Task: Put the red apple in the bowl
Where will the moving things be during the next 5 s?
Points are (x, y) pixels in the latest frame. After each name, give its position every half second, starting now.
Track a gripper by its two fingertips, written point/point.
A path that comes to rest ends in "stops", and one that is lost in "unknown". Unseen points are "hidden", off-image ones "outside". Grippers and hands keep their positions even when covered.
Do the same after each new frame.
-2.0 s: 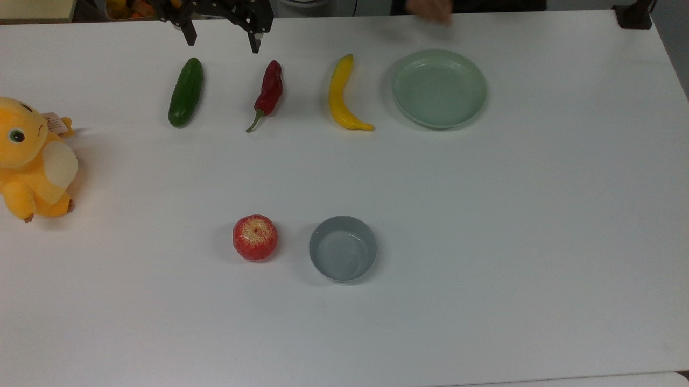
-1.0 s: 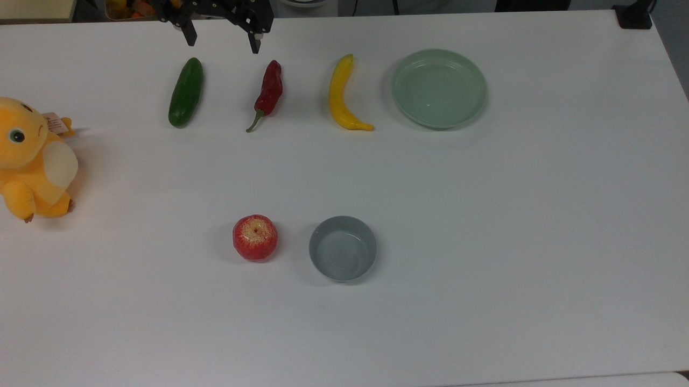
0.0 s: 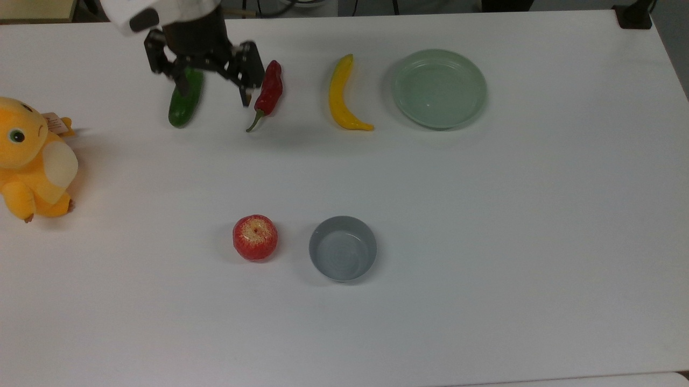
red apple: (255, 238) (255, 238) (255, 238) (255, 238) (255, 238) (255, 238) (262, 240) (263, 241) (262, 242) (255, 239) (259, 221)
gripper: (189, 94)/(244, 102) (185, 158)/(239, 167) (197, 184)/(248, 193) (204, 207)/(254, 216) (216, 218)/(264, 226) (232, 225)/(279, 232) (240, 235)/(288, 241) (244, 238)/(282, 243) (244, 239)/(281, 243) (234, 237)/(273, 242) (233, 218)/(273, 222)

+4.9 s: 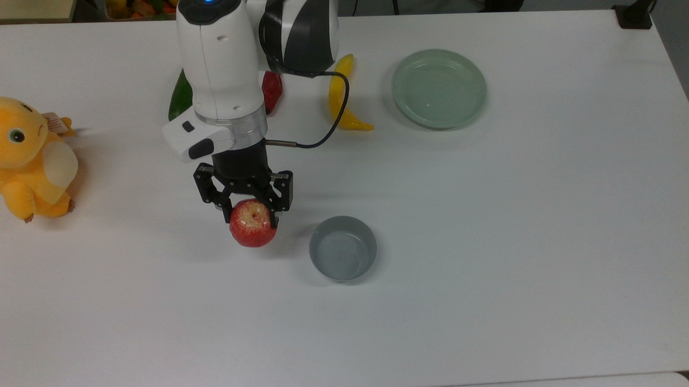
red apple: (253, 223) (292, 213) (322, 215) (348, 228) (354, 240) (348, 245) (344, 244) (337, 251) (346, 244) stops
gripper: (232, 221)/(272, 225) (273, 212)/(315, 213) (299, 213)/(340, 214) (326, 226)/(367, 227) (334, 241)/(374, 241) (330, 242)/(370, 243) (323, 242)/(363, 244) (319, 240)/(367, 242) (315, 239)/(368, 240) (290, 188)/(347, 191) (282, 88)/(340, 92)

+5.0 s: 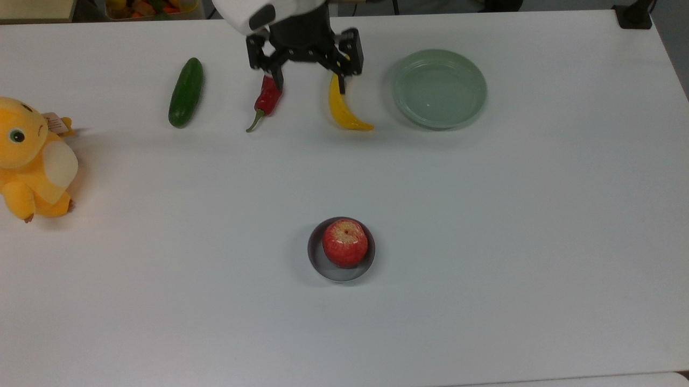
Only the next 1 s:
gripper: (281, 86)/(339, 89) (265, 21)/(323, 26) (261, 6)/(321, 6)

